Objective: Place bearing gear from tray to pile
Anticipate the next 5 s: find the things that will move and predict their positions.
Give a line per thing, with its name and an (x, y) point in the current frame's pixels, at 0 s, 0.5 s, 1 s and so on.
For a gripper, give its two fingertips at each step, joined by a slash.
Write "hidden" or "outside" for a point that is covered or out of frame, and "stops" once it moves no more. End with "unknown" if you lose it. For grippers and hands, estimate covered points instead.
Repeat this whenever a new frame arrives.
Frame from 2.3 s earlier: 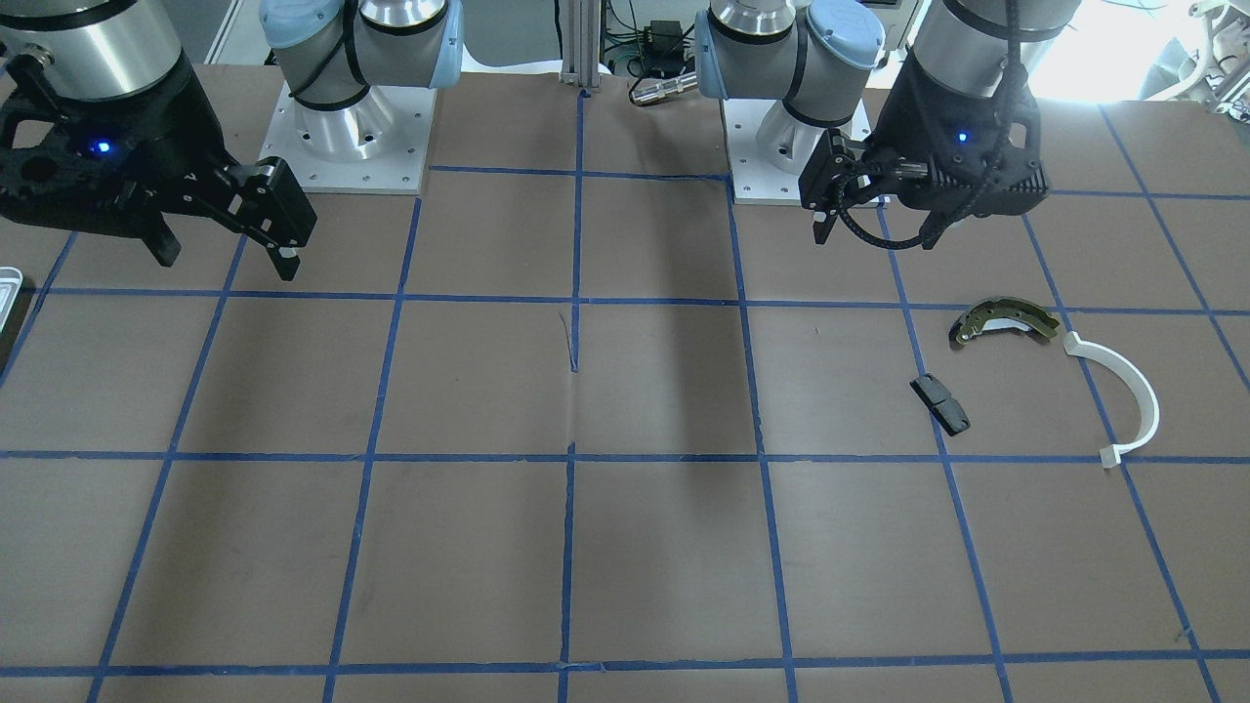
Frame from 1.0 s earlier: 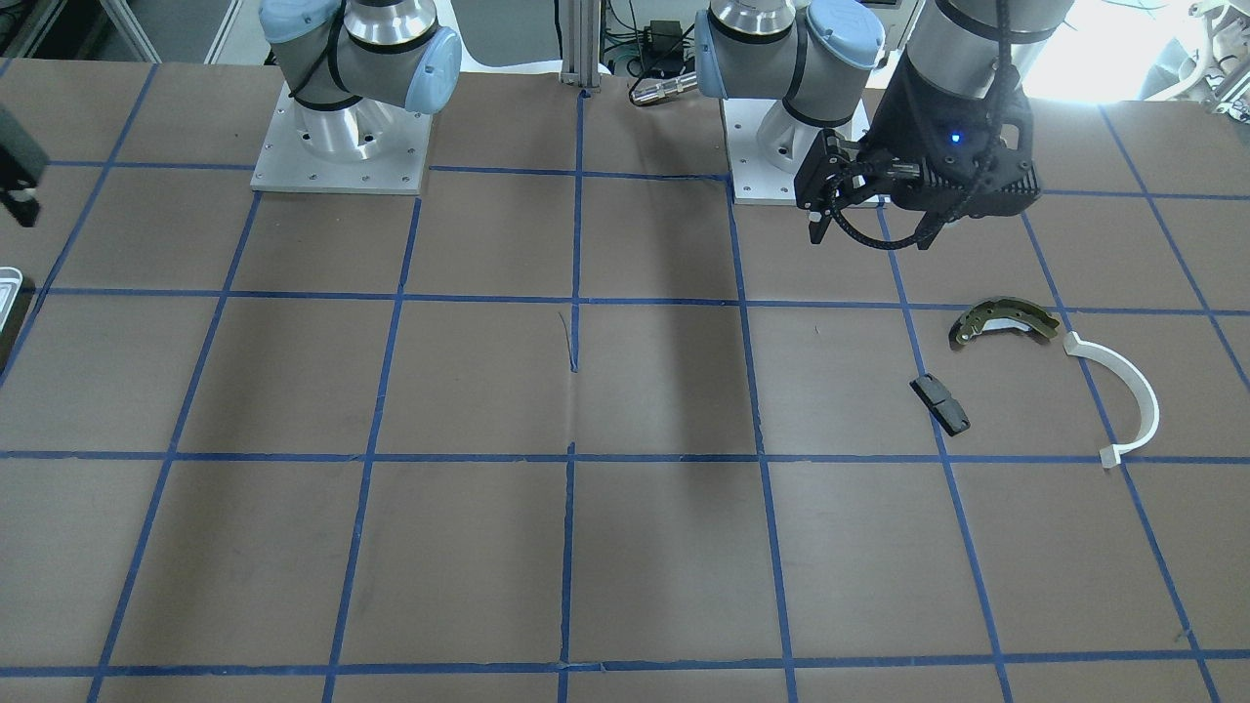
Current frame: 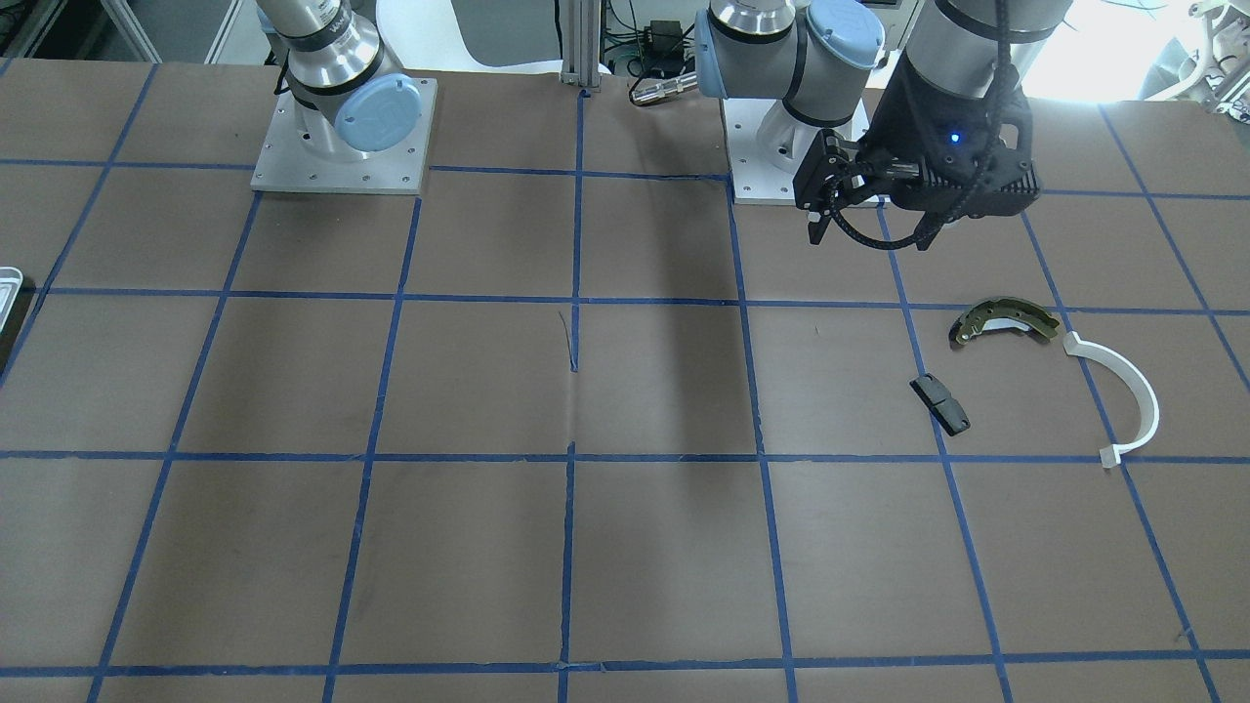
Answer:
robot's right gripper: outside outside outside outside outside outside outside outside (190, 337)/(168, 337) (431, 395)/(412, 390) (569, 418)/(552, 410)

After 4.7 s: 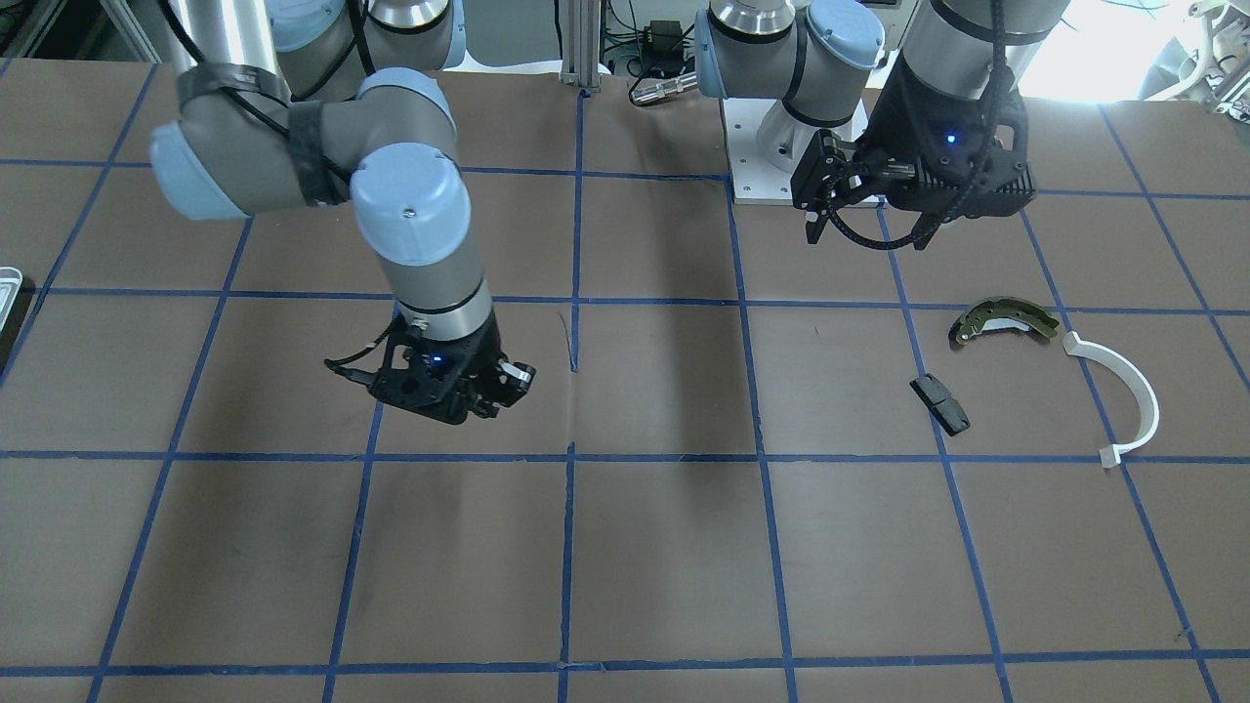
robot's left gripper: (909, 245)/(813, 239) (910, 244)/(813, 239) (908, 245)/(812, 239) (848, 284)/(757, 275) (694, 409)/(611, 410) (618, 461)/(550, 493) (594, 467)/(541, 515) (584, 480)/(543, 521) (566, 499)/(558, 507) (615, 500)/(605, 505) (807, 478)/(796, 480)
robot's right gripper: (491, 407)/(473, 401) (578, 422)/(561, 414) (562, 428)/(504, 403) (302, 362)/(213, 347) (14, 319)/outside outside outside outside outside outside outside

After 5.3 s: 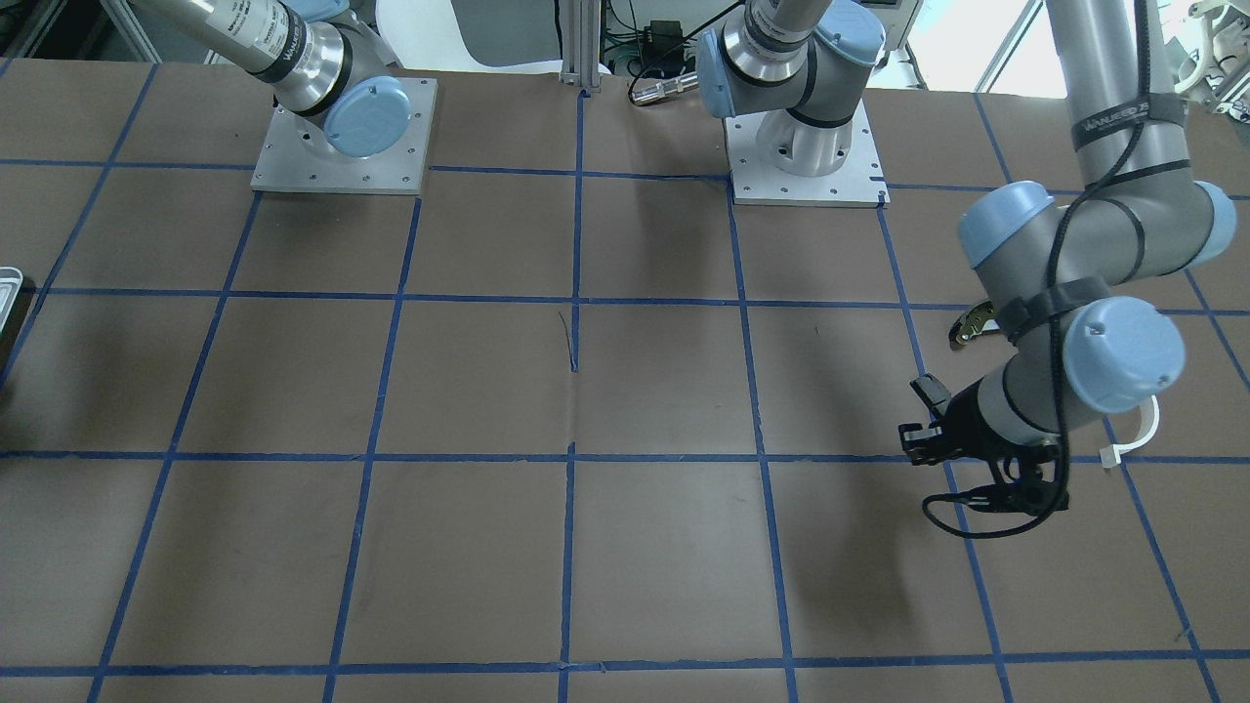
small black bearing gear: hidden hidden hidden hidden hidden hidden (588, 445) (603, 475) (607, 481) hidden hidden
robot's left gripper: (914, 459)/(903, 459) (1024, 437)/(1014, 436) (1015, 425)/(1004, 424) (1053, 428)/(1003, 425) (1092, 431)/(1017, 425) (1047, 423)/(967, 417) (950, 422)/(871, 416) (900, 422)/(823, 419) (794, 423)/(718, 428) (672, 443)/(601, 460) (640, 467)/(573, 488)
robot's right gripper: outside outside outside (52, 320)/(31, 320) (219, 323)/(199, 319) (428, 386)/(411, 379) (582, 445)/(565, 436) (596, 458)/(549, 437) (447, 373)/(362, 350) (351, 227)/(251, 212) (347, 228)/(242, 219)

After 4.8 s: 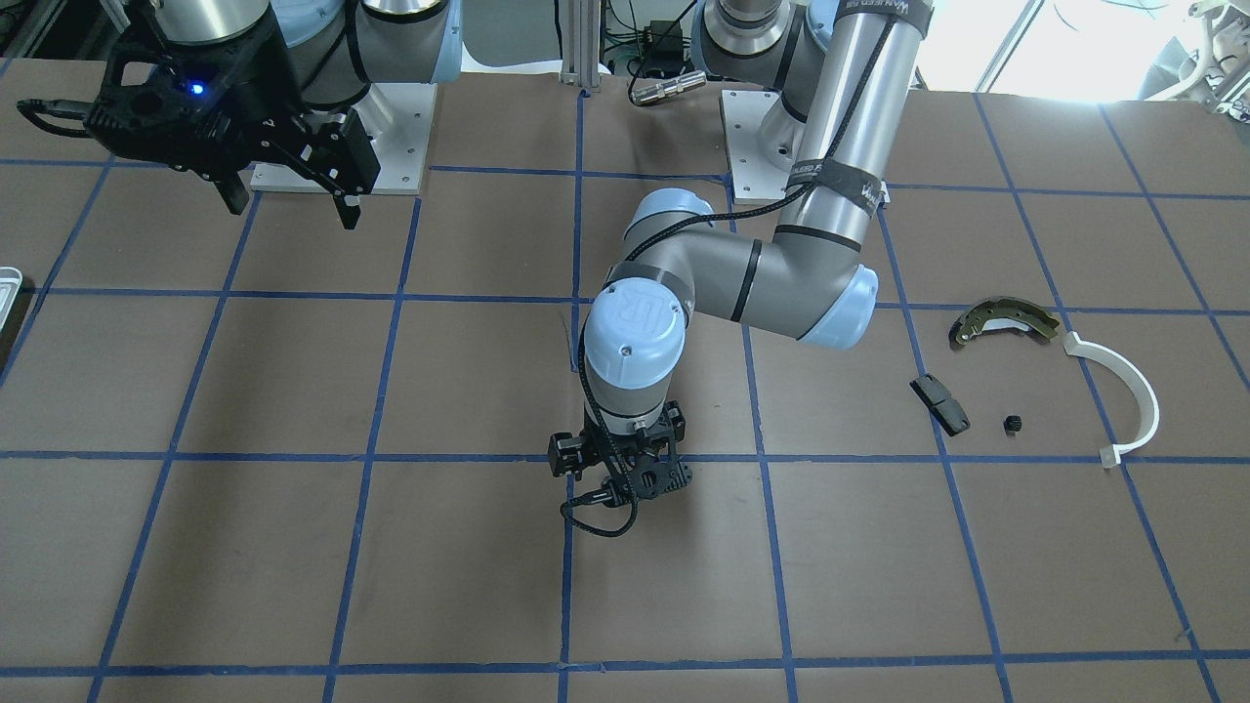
robot's left gripper: (645, 457)/(577, 477) (637, 481)/(570, 502) (636, 482)/(575, 500) (618, 488)/(596, 494) (653, 489)/(635, 494) (860, 480)/(840, 480) (1046, 445)/(1027, 443) (1072, 428)/(1055, 425) (1041, 433)/(1025, 429) (1041, 431)/(1009, 423) (1070, 430)/(1010, 416)
robot's right gripper: (347, 225)/(244, 213) (361, 234)/(257, 231) stops

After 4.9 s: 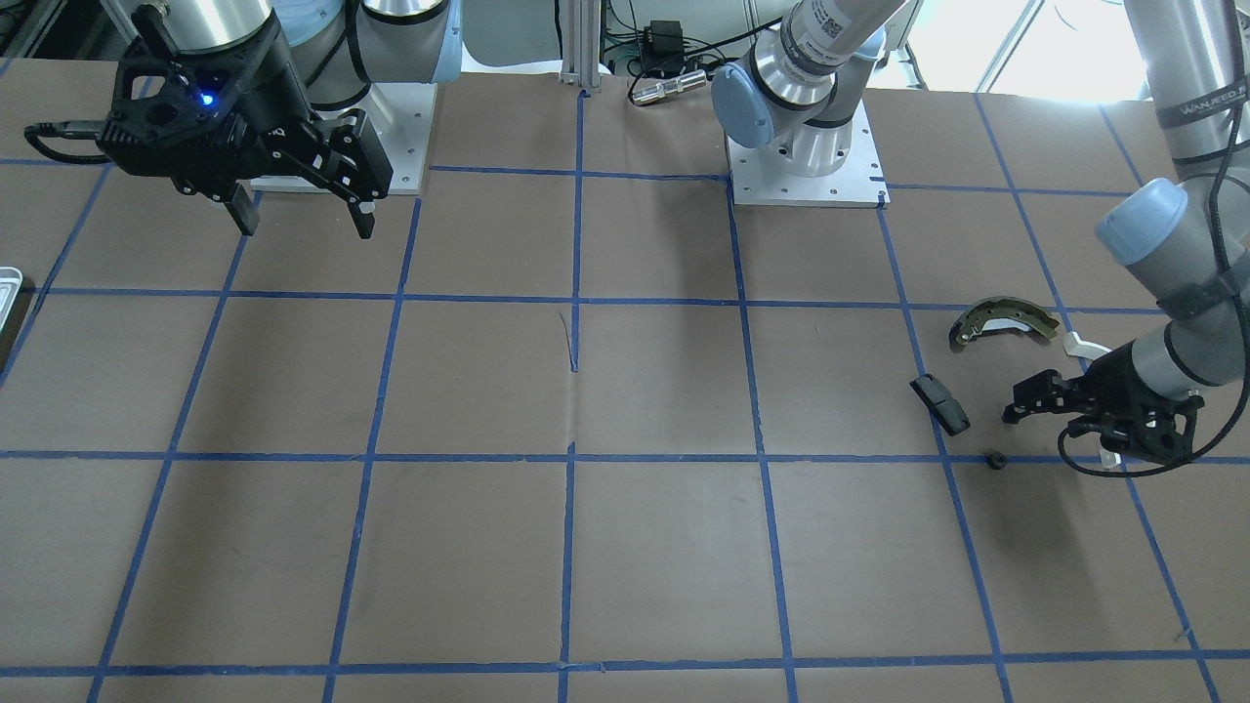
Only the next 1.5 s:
robot's left gripper: (1067, 430)/(1010, 416) (1055, 431)/(982, 415) (975, 386)/(888, 377) (916, 286)/(822, 286)

